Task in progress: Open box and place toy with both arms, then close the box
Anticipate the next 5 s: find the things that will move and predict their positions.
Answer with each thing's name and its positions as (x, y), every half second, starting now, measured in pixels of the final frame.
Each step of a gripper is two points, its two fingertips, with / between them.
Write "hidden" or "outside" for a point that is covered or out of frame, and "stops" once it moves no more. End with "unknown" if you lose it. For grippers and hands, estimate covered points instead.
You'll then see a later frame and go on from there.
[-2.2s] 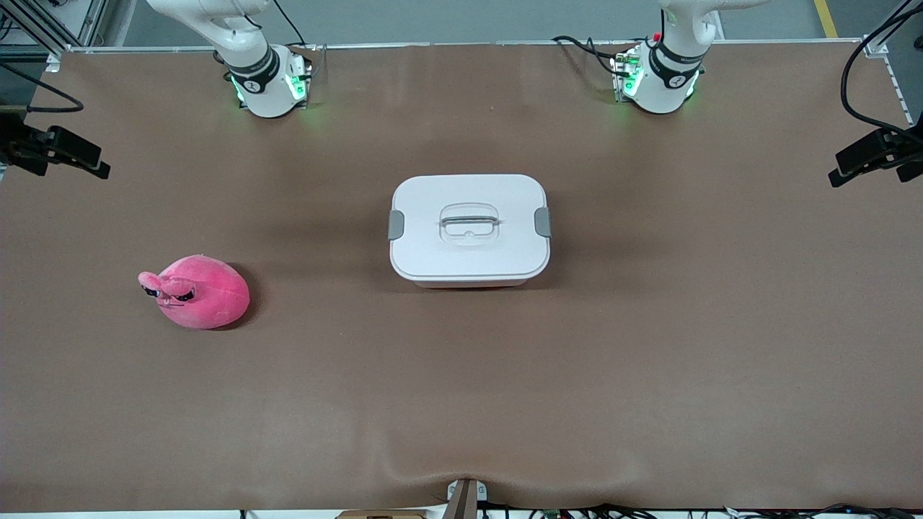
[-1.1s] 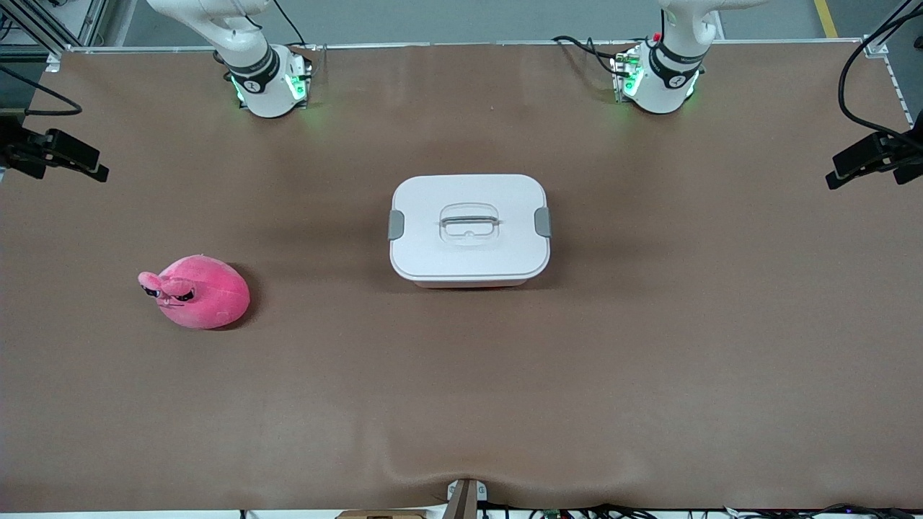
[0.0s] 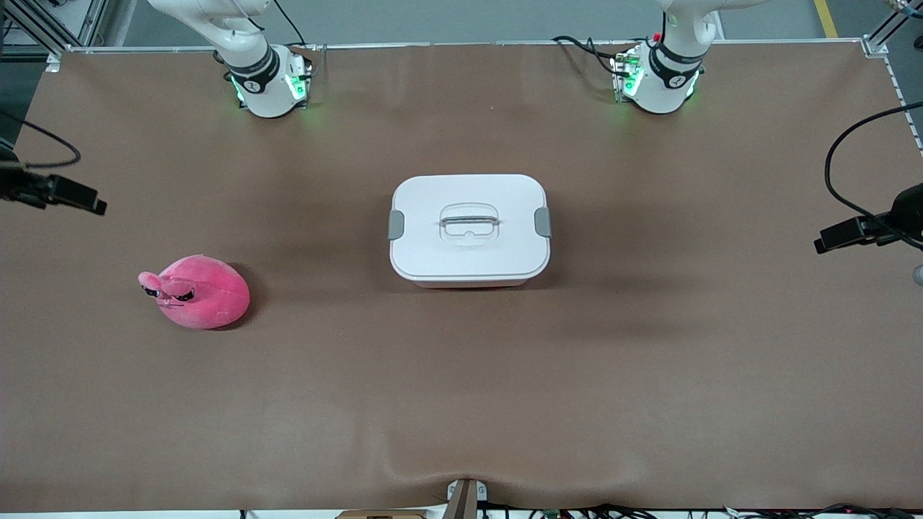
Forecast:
robot's left gripper: (821, 247)/(876, 239) (794, 271)/(846, 260) (729, 277)/(776, 256) (653, 268)/(693, 237) (579, 259)/(606, 218) (526, 248)/(534, 203) (490, 243)/(487, 200) (469, 242)/(466, 202) (466, 239)/(465, 207) (465, 226)/(465, 222) (465, 225)/(465, 223)
robot's right gripper: (47, 203)/(102, 209) (58, 242)/(112, 247) (77, 256)/(129, 261) (97, 265)/(146, 270) (114, 268)/(162, 270) (126, 273)/(172, 272) (154, 284)/(198, 282) (159, 284)/(202, 282) (163, 285)/(206, 282) (177, 291)/(205, 289) (185, 293)/(198, 292)

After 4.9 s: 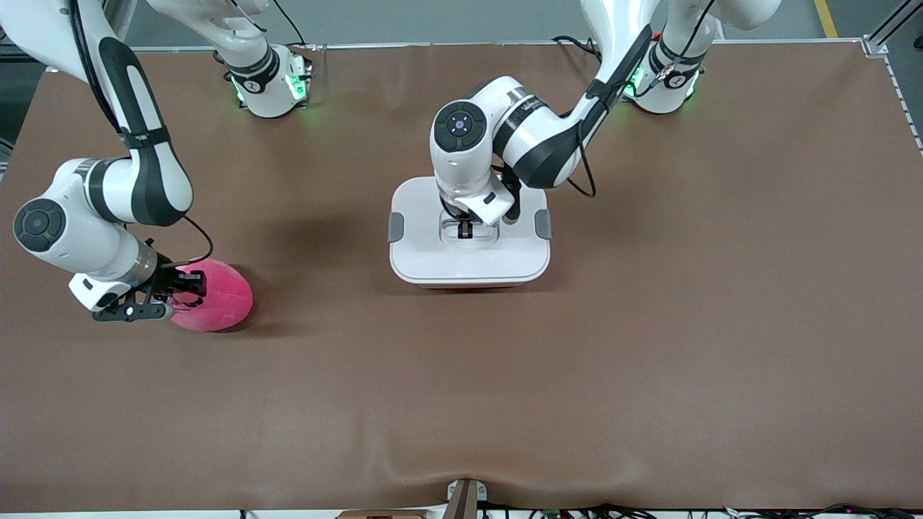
pink plush toy: (206, 296) (206, 297) (239, 317) (285, 293) (331, 261) (361, 241) (386, 227) (411, 219) (439, 224) (467, 229) (487, 233)
white box lid with handle: (469, 229) (469, 227) (483, 233) (527, 240) (579, 251) (621, 255) (658, 255) (686, 255) (692, 253) (699, 251) (703, 249)
robot's left gripper: (465, 225)/(465, 223) (465, 222)/(465, 219) (478, 228)/(478, 225) (521, 233)/(520, 230) (577, 244)/(577, 240) (634, 254)/(634, 250) (678, 253)/(678, 250) (692, 246)/(692, 243) (699, 243)/(699, 240) (710, 245)/(710, 241) (709, 244)/(709, 241)
robot's right gripper: (184, 293)/(201, 292) (185, 296)/(193, 296) (215, 310)/(221, 309) (265, 281)/(271, 278) (322, 234)/(327, 230) (343, 214)/(345, 208) (380, 199)/(378, 194) (410, 191)/(408, 186) (418, 186)/(417, 182) (424, 190)/(419, 176) (427, 196)/(419, 162)

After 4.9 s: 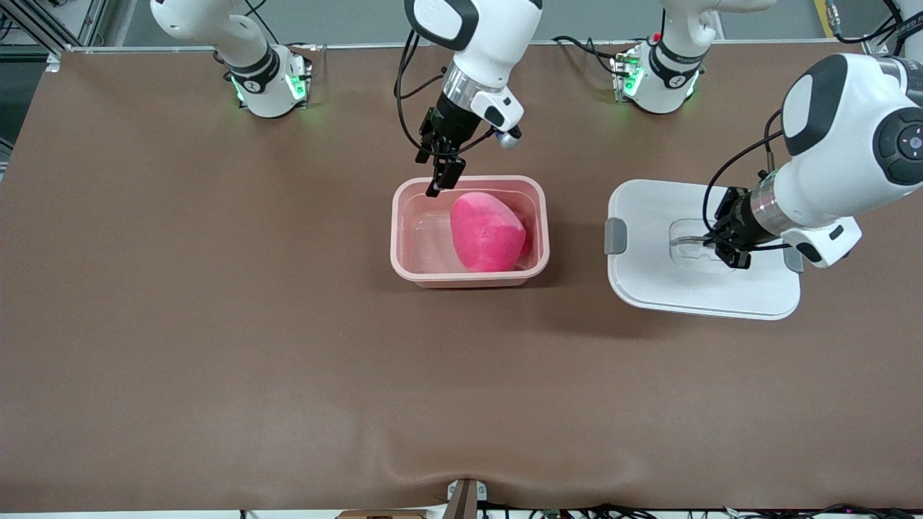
white box lid with handle: (704, 249) (701, 249) (699, 248) (689, 246) (656, 239) (623, 232) (585, 227) (547, 224) (517, 221) (490, 221) (475, 222)
robot's left gripper: (709, 244)/(709, 241) (708, 244)/(708, 241) (707, 244)/(707, 240) (699, 242)/(699, 239) (683, 239)/(683, 236) (631, 228)/(630, 225) (586, 222)/(586, 219) (548, 220)/(547, 217) (516, 217)/(516, 214) (488, 216)/(488, 213) (471, 218)/(471, 215)
robot's right gripper: (430, 195)/(420, 163) (382, 209)/(388, 173) (249, 248)/(285, 208) (137, 262)/(186, 231) (87, 229)/(145, 213) (63, 204)/(120, 197) (57, 199)/(112, 195) (61, 196)/(117, 194) (53, 185)/(113, 181) stops

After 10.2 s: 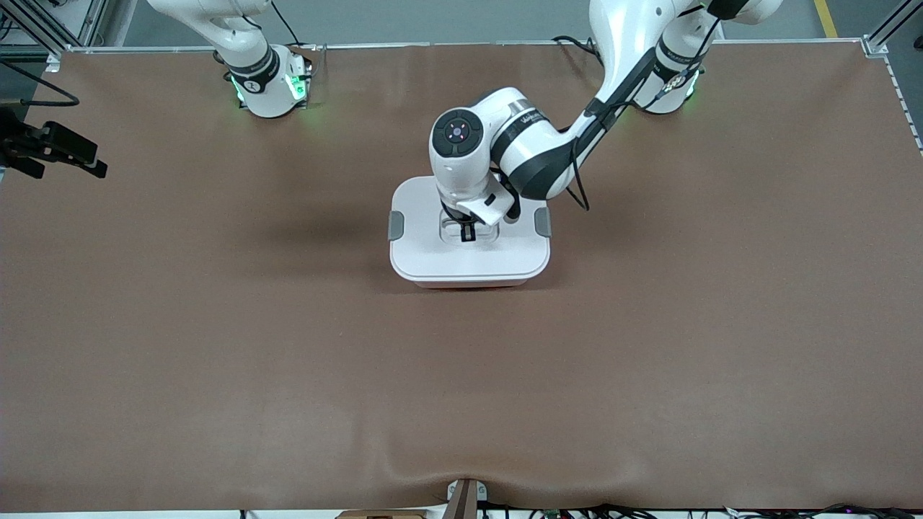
robot's left gripper: (467, 231)/(466, 220) (488, 255)/(484, 214) (521, 260)/(522, 216) (570, 267)/(577, 219) (611, 279)/(623, 231) (657, 282)/(678, 237) (714, 283)/(746, 244) (758, 253)/(805, 222) (777, 207)/(838, 189) (814, 171)/(877, 160) (795, 155)/(857, 147)

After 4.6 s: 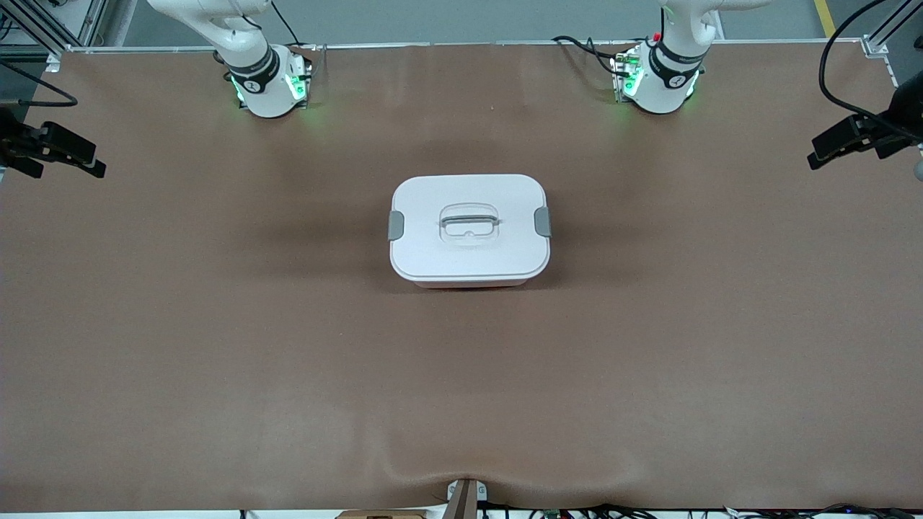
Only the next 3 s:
robot's left gripper: (812, 164)/(875, 154) (795, 155)/(856, 148) (798, 159)/(859, 151) (809, 166)/(869, 157) (808, 168)/(868, 160) (801, 172)/(861, 164) (801, 171)/(862, 164)

